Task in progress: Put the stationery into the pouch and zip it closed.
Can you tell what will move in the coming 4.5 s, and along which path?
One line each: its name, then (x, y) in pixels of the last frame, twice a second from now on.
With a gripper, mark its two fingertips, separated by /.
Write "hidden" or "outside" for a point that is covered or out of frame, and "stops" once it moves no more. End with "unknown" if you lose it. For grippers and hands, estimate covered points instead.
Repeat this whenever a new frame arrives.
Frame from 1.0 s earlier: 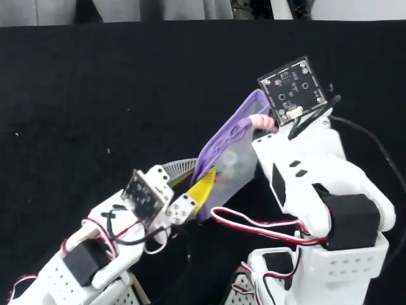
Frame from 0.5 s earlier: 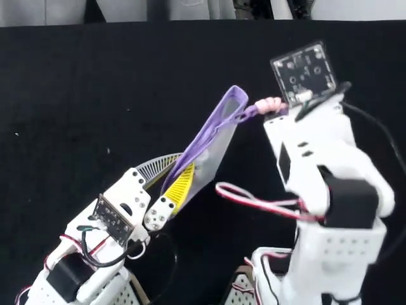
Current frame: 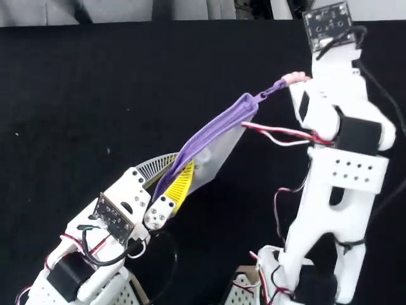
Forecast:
purple mesh zipper pouch: (209, 147) (209, 146) (212, 106) (218, 117) (223, 135) stops
orange and white pen: hidden hidden (192, 116) (197, 126) (202, 135) stops
green and white glue stick: hidden hidden (217, 114) (219, 128) (221, 142) stops
white eraser: hidden hidden (197, 138) (195, 146) (193, 154) stops
cream-colored pen: hidden hidden (219, 132) (218, 148) (216, 165) stops
left gripper: (188, 153)/(193, 159) (188, 153)/(193, 159) (145, 138)/(182, 156) (136, 144)/(176, 161) (133, 152)/(166, 164) (118, 145)/(133, 150) (107, 145)/(112, 146) (105, 155)/(109, 157) (97, 166)/(101, 167) (86, 178)/(90, 179)
right gripper: (313, 79)/(318, 79) (317, 71)/(322, 71) (298, 67)/(303, 67) (277, 98)/(287, 98) (263, 129)/(279, 128) (278, 121)/(296, 122) (281, 128)/(297, 130) (268, 158)/(277, 158) (262, 173)/(267, 172) (260, 178)/(265, 177)

